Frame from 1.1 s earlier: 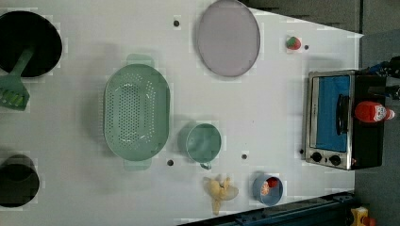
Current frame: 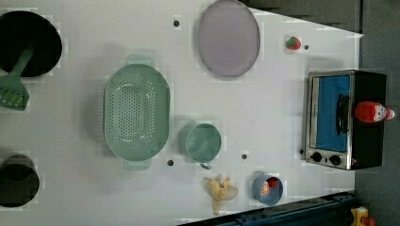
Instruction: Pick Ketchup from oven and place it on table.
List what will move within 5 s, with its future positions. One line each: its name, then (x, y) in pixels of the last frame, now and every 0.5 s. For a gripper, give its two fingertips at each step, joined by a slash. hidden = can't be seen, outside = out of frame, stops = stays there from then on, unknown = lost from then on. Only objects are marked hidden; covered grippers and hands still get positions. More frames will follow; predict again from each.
red ketchup bottle: (373, 112) (372, 114) (371, 116) (370, 117) (371, 114) (378, 112) (386, 107) (391, 98) (362, 99) (303, 115) (277, 128)
gripper: outside outside outside (373, 105)/(374, 127) (372, 102)/(374, 125) (381, 101)/(382, 123) (389, 98)/(390, 121) outside outside (293, 106)/(311, 120) (274, 113)/(291, 128)

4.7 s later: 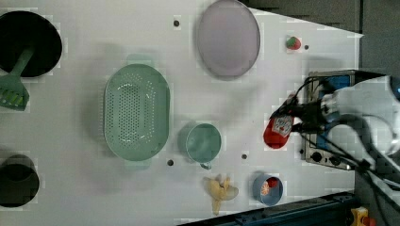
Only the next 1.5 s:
red ketchup bottle: (280, 124) (274, 131) (268, 138) (265, 142)
gripper: (272, 115)/(289, 129) (276, 112)/(293, 127) (280, 108)/(298, 125) (282, 106)/(301, 124)

